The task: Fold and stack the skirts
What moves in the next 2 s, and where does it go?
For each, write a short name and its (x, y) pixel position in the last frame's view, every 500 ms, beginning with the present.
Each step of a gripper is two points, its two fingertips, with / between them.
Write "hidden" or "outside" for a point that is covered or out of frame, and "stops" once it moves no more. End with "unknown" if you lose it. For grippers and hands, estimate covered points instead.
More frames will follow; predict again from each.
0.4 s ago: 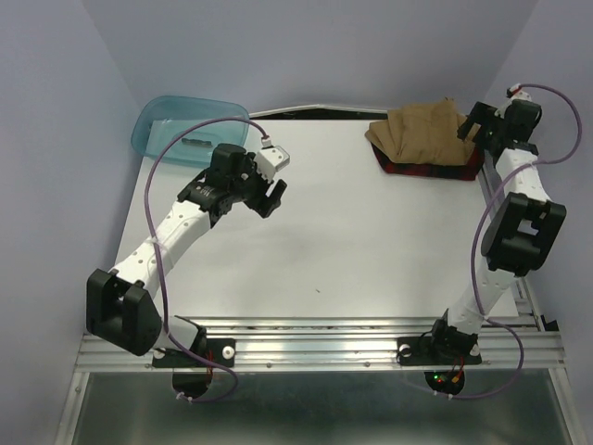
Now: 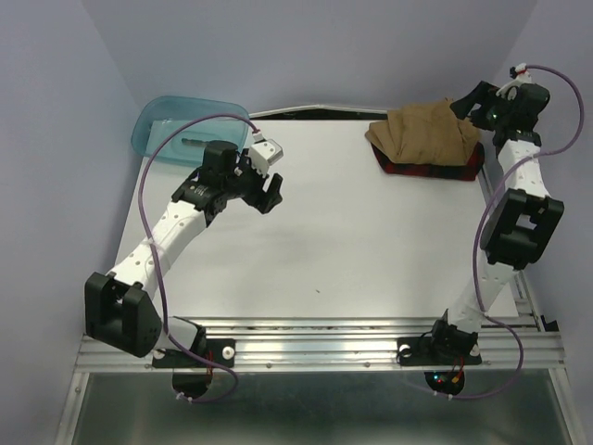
robot's left gripper: (265, 182)/(282, 198) (262, 185)/(280, 199) (261, 189)/(278, 201) (245, 183)/(265, 195) (226, 177)/(251, 189)
robot's right gripper: (453, 104)/(471, 110) (439, 119)/(446, 125) (443, 121)/(448, 126) (445, 111)/(460, 124) (431, 170)/(455, 175)

